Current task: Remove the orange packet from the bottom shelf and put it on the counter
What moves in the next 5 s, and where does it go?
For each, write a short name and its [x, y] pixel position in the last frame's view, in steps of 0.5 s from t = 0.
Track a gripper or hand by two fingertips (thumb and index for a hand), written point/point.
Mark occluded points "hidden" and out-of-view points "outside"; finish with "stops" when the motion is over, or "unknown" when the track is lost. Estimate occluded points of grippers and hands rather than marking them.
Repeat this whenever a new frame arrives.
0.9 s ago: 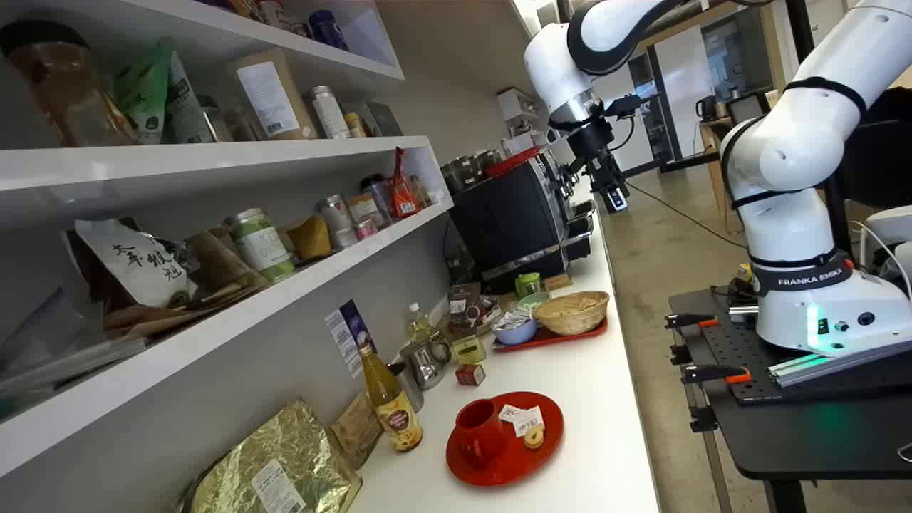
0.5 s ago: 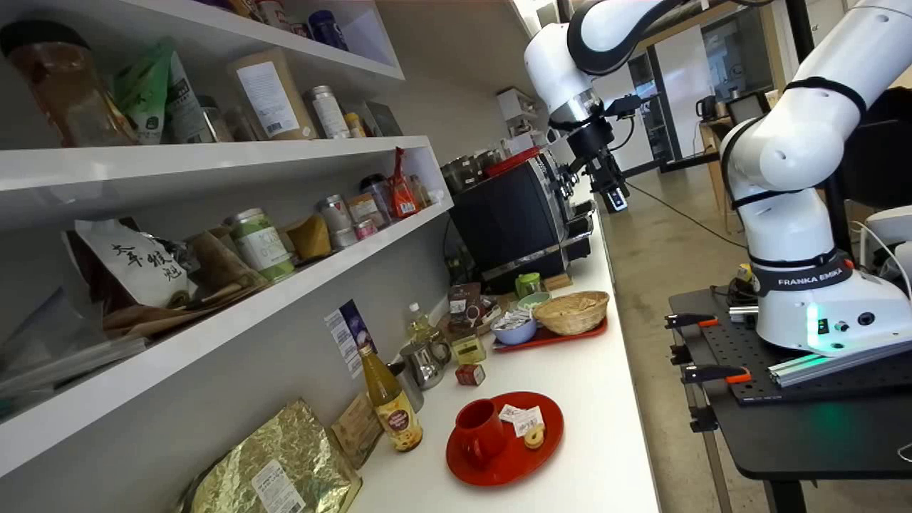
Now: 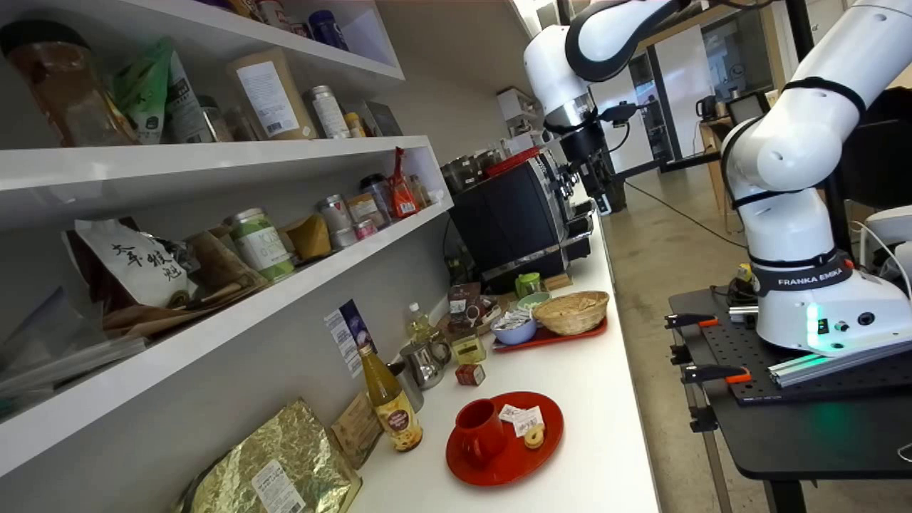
human hand: outside outside outside outside [902, 53]/[901, 66] [880, 57]/[868, 70] [873, 60]/[860, 72] [875, 61]/[861, 73] [878, 62]/[864, 74] [895, 56]/[884, 67] outside
gripper: [611, 202]/[605, 214] [560, 219]/[544, 233] [508, 223]/[488, 237] [460, 208]/[437, 220] [446, 173]/[421, 183] [438, 174]/[414, 184] [417, 184]/[391, 192] [412, 183]/[387, 191] [404, 191]/[394, 194] [401, 193]/[400, 193] [408, 187]/[408, 188]

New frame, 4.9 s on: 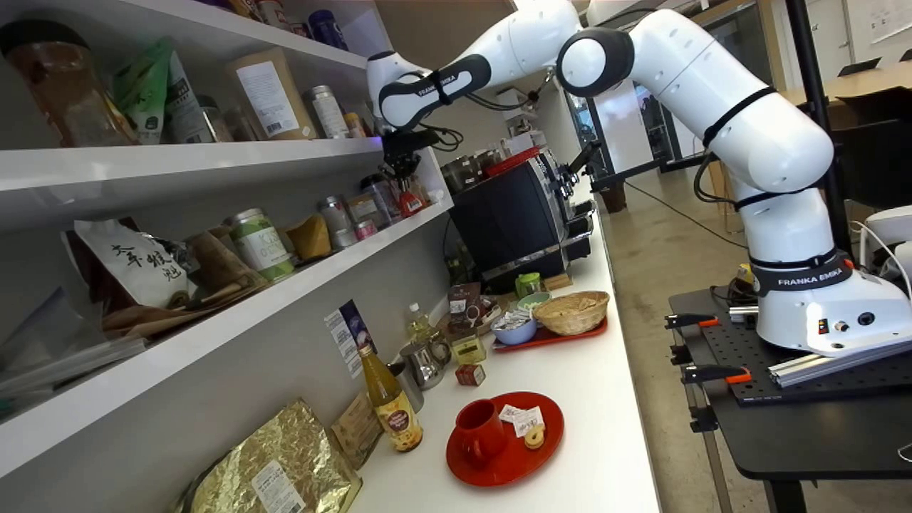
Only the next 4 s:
orange Tim Hortons packet: [408, 192] [440, 187] [449, 236] [468, 334] [496, 463] [439, 511] [395, 512] [380, 512] hidden
gripper: [405, 189]/[405, 189] [436, 177]/[435, 177] [450, 219]/[449, 219] [475, 301]/[475, 301] [522, 458]/[522, 460] outside outside outside outside

